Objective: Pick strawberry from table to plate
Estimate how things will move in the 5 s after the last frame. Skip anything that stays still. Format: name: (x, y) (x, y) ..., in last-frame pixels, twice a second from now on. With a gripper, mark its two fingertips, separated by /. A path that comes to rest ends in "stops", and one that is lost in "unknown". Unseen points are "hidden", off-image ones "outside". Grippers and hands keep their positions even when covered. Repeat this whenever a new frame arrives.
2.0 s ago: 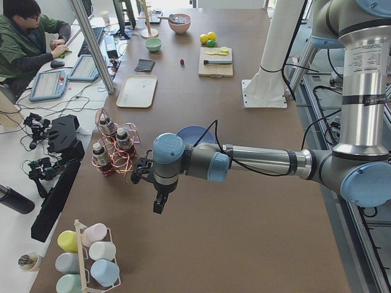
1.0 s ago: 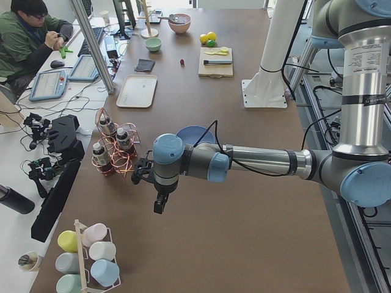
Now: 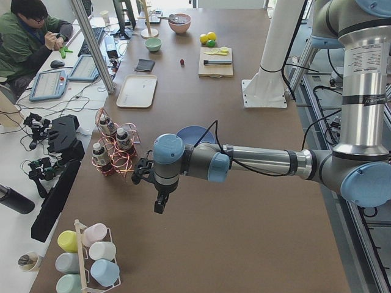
robot's left gripper: (161, 209)/(169, 188) (162, 210)/(170, 189) (163, 212)/(170, 191) (161, 215)/(168, 193) (160, 213)/(167, 191) (161, 215)/(168, 193) (162, 217)/(169, 194) (154, 203)/(163, 182) (142, 174)/(152, 156) (138, 167)/(148, 151) (142, 168)/(151, 151)
robot's right gripper: (191, 5)/(191, 1) (190, 5)/(190, 1) (190, 5)/(190, 1) (190, 4)/(190, 0) (191, 4)/(190, 0) (191, 4)/(190, 0) (190, 4)/outside (190, 4)/outside (188, 5)/(187, 1) (181, 11)/(181, 7) (177, 24)/(178, 19)

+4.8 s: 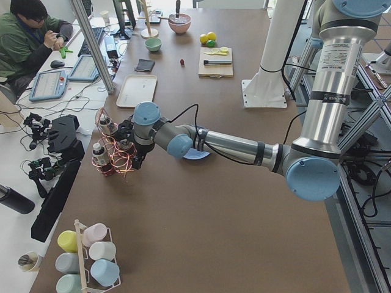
blue plate: (195, 142) (195, 142) (195, 142) (195, 142) (195, 142) (195, 142) (194, 140) (191, 133) (185, 113) (186, 95) (195, 83)
robot's left gripper: (139, 167)/(148, 150) (154, 166)/(161, 149) (169, 164)/(174, 148) (177, 162)/(182, 146) (181, 161)/(185, 147) (182, 160)/(185, 149) (183, 158)/(186, 151) (185, 153)/(185, 152) (179, 134)/(179, 133) (179, 109)/(179, 108) (192, 95)/(192, 94)
robot's right gripper: (178, 18)/(178, 14) (177, 29)/(177, 25) (176, 30)/(177, 26) (175, 31)/(177, 27) (175, 31)/(176, 27) (175, 31)/(176, 27) (175, 31)/(176, 27) (175, 31)/(177, 27) (175, 31)/(177, 27) (175, 36)/(176, 31) (178, 47)/(179, 41)

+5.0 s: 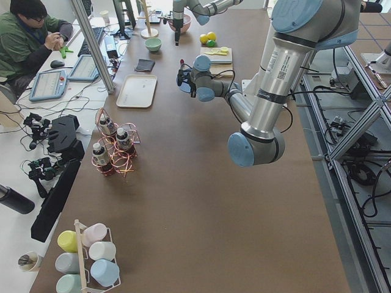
blue plate: (195, 82) (198, 85) (200, 88) stops
red strawberry: (182, 62) (182, 62) (182, 62) (182, 62) (182, 62) (182, 62) (182, 62) (182, 62) (183, 63) (188, 69) (195, 77)
robot's left gripper: (191, 95)/(191, 94) (197, 96)/(197, 96) (199, 100)/(199, 100) (198, 101)/(199, 96) (198, 104)/(199, 92) (197, 104)/(199, 92) (196, 103)/(198, 91) (190, 103)/(192, 90) (173, 111)/(179, 99) (158, 118)/(165, 107) (156, 147)/(164, 134)
robot's right gripper: (177, 46)/(178, 41) (180, 53)/(181, 47) (182, 55)/(183, 49) (183, 58)/(184, 51) (182, 61)/(183, 54) (181, 64)/(182, 57) (182, 64)/(183, 60) (181, 63)/(181, 60) (181, 63)/(181, 60) (188, 71)/(188, 68) (198, 81)/(198, 78)

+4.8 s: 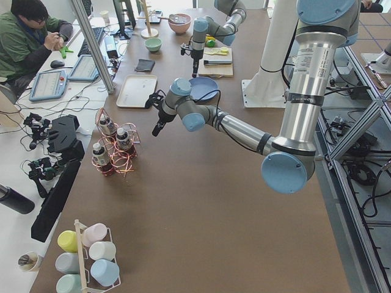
red strawberry: (194, 76) (198, 80) (201, 84) (203, 87) (202, 90) stops
robot's left gripper: (154, 135)/(163, 124) (155, 163)/(164, 150) (151, 183)/(163, 168) (151, 187)/(163, 172) (151, 188)/(163, 173) (151, 189)/(163, 173) (151, 193)/(162, 177) (151, 210)/(164, 192) (152, 216)/(166, 198) (154, 219)/(167, 200) (156, 216)/(167, 196)
robot's right gripper: (194, 78)/(195, 75) (201, 84)/(201, 82) (203, 88)/(202, 85) (204, 90)/(204, 87) (203, 92)/(203, 89) (201, 91)/(200, 84) (194, 61)/(194, 54) (189, 27)/(187, 21) (189, 5)/outside outside outside

